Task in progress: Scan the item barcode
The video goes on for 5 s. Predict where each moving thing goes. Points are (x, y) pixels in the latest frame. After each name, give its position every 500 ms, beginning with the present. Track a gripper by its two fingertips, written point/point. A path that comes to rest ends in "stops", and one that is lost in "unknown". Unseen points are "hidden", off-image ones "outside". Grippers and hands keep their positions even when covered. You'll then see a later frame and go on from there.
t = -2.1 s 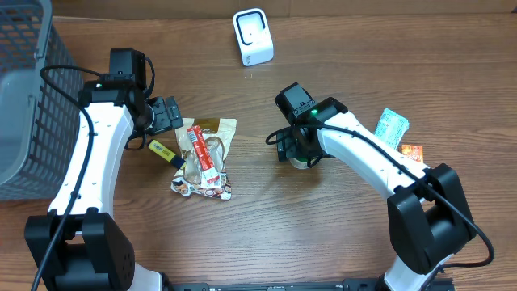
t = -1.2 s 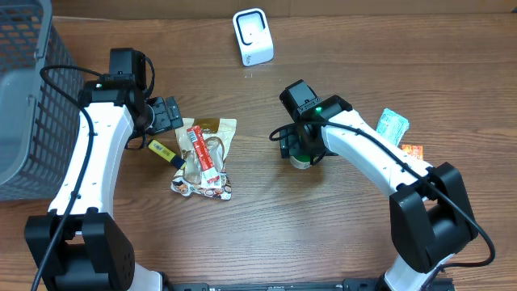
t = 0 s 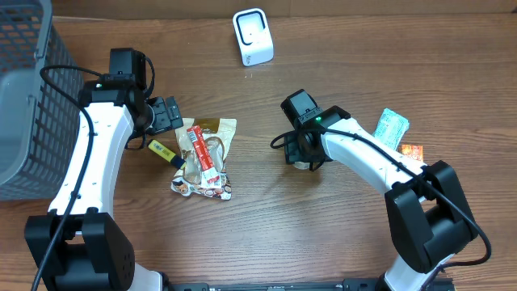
white jar with green lid: (302, 157) (299, 150) (285, 153) (274, 160) (271, 160) (271, 150) (281, 96) (290, 41) (290, 3) (264, 6) (254, 6)
right gripper: (289, 160)/(316, 159) (287, 147)/(312, 151) (275, 141)/(300, 160) (262, 146)/(287, 170) (260, 145)/(285, 169) (261, 137)/(286, 159) (276, 87)/(293, 107) (291, 38)/(301, 55) (293, 2)/(296, 18) (266, 2)/(262, 23) (258, 1)/(249, 21)

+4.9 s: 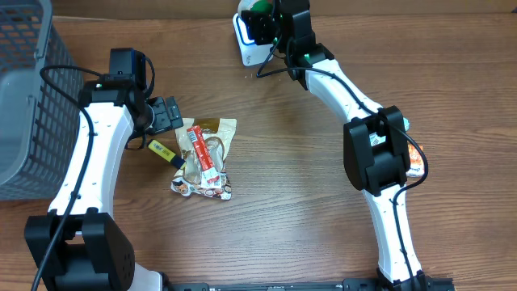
white jar with green lid: (254, 8) (255, 3) (248, 11) (255, 6) (325, 71) (357, 106) (377, 130) (385, 135) stops
teal wipes packet: (387, 135) (387, 135) (387, 135) (387, 135) (387, 135) (395, 137) (404, 139) stops
small orange packet: (412, 160) (412, 160) (412, 160) hidden (412, 160) hidden hidden (435, 166) stops
right gripper: (258, 2)/(249, 23) (258, 1)/(248, 17) (258, 4)/(243, 23) (262, 2)/(251, 18) (318, 63)/(336, 73) (345, 97)/(372, 105) (362, 121)/(392, 127) (364, 111)/(409, 119) (310, 116)/(344, 121) (232, 148)/(250, 153) (201, 163)/(216, 174)

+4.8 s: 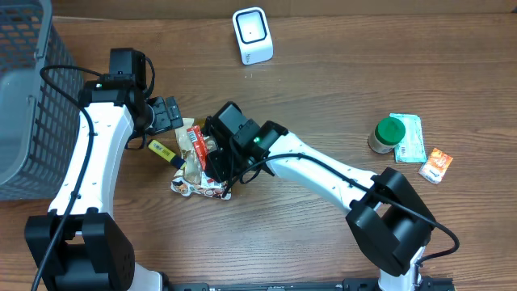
red stick sachet: (204, 155) (202, 154) (202, 152) (223, 140) (241, 150) (257, 172) (256, 162) (266, 104) (282, 34) (279, 20) (271, 20)
right gripper: (202, 162)/(217, 175) (200, 164)/(215, 174) (205, 167)/(210, 168) (228, 159)/(233, 161) (252, 168)/(257, 170) (278, 188)/(281, 191) (278, 177)/(280, 181) (283, 126)/(286, 130) (291, 60)/(295, 63) (285, 41)/(289, 44) (276, 34)/(280, 36)

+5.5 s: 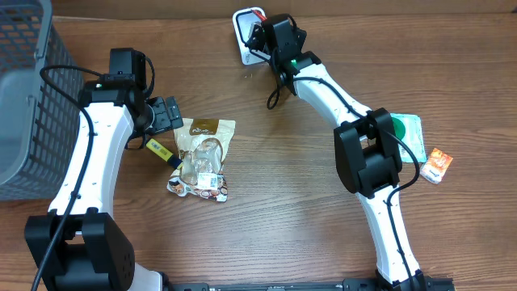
red stick sachet: (263, 21) (260, 25) (258, 27) (257, 27) (309, 64) (350, 99) (352, 124) (352, 129) stops
right gripper: (267, 27)/(271, 29) (263, 30)/(267, 32) (259, 33)/(264, 34) (258, 34)/(263, 36) (307, 74)/(312, 75) (346, 110)/(353, 110) (348, 128)/(356, 128) (310, 141)/(320, 141) (262, 152)/(274, 152) (232, 161)/(246, 160) (231, 164)/(246, 164)

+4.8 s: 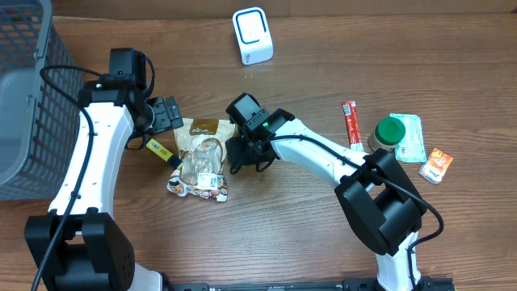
left gripper: (172, 100)/(179, 124) (172, 100)/(179, 124) (172, 100)/(179, 124) (168, 100)/(176, 123) (156, 98)/(166, 122) (130, 100)/(143, 121) (124, 102)/(137, 123) (123, 101)/(137, 122) (122, 98)/(136, 119) stops
right gripper: (232, 162)/(246, 162) (231, 164)/(246, 164) (231, 164)/(246, 164) (229, 161)/(243, 160) (225, 153)/(237, 151) (189, 149)/(203, 153) (163, 158)/(177, 163) (162, 163)/(176, 160) (164, 165)/(176, 160) (166, 167)/(176, 160) (167, 167)/(175, 160)

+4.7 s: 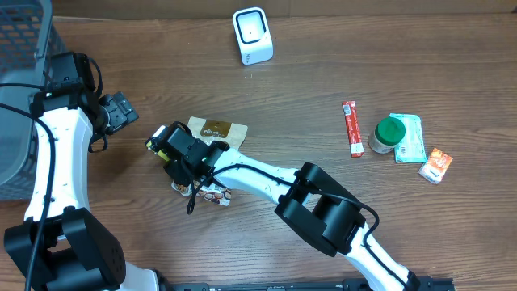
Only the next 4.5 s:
yellow highlighter with dark cap: (164, 155) (164, 155) (162, 154) (161, 150) (224, 129) (226, 143) (222, 158) (225, 157) (228, 156) (230, 157)
right gripper: (167, 167)/(175, 160) (167, 167)/(175, 160) (169, 165)/(175, 159) (167, 162)/(174, 156) (226, 137)/(233, 132) (228, 150)/(234, 145) (224, 166)/(230, 160) (226, 166)/(232, 161) (228, 166)/(235, 161) (234, 167)/(241, 162)

